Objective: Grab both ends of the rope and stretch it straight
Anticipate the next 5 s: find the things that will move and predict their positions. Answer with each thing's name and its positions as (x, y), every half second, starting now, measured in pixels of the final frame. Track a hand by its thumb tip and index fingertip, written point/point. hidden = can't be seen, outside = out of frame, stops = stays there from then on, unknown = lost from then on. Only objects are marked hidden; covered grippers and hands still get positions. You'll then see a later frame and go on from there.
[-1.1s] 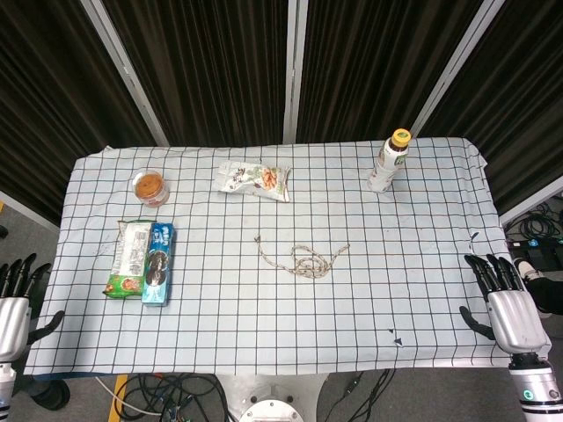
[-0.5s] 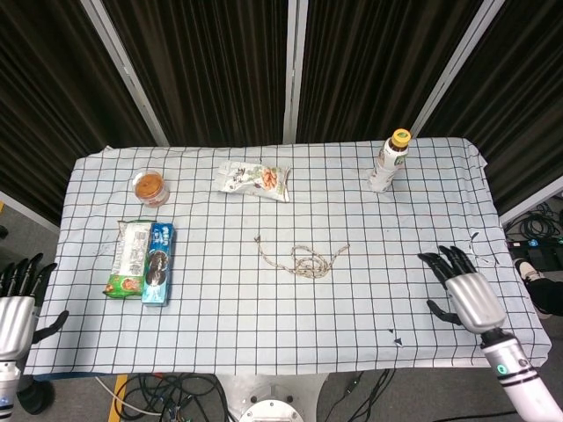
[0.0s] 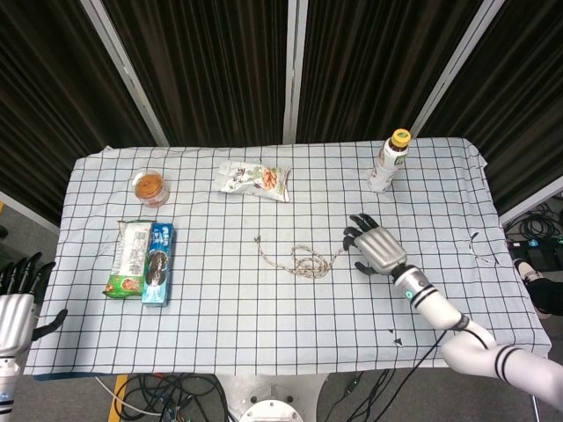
left robot hand: (66, 310)/(55, 263) (64, 308)/(53, 260) (63, 308)/(52, 260) (67, 307)/(57, 258) (100, 293)/(100, 249) (188, 268)/(201, 242) (251, 258)/(261, 245) (264, 259)/(270, 251) stops
right robot hand: (356, 264)/(346, 248) (337, 255)/(332, 247) (337, 255)/(333, 250) (336, 255)/(333, 251) (338, 252)/(335, 248) (345, 250)/(342, 246) stops

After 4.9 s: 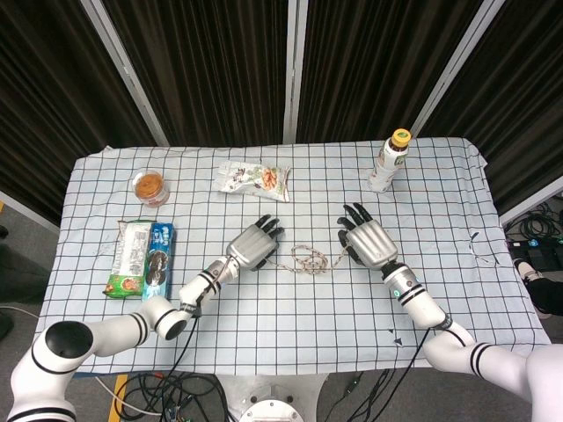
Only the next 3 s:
beige braided rope: (305, 260) (307, 260) (306, 258) (305, 257) (322, 267) stops
left robot hand: (266, 259)/(268, 255) (266, 259)/(268, 255) (255, 256)/(257, 251) (213, 255)/(215, 250) (191, 266)/(192, 261) (195, 265)/(196, 260) (186, 264)/(191, 244)
right robot hand: (347, 249)/(344, 245) (348, 250)/(345, 246) (362, 248)/(359, 244) (408, 251)/(406, 247) (453, 260)/(451, 254) (447, 268)/(445, 262) (444, 273)/(443, 249)

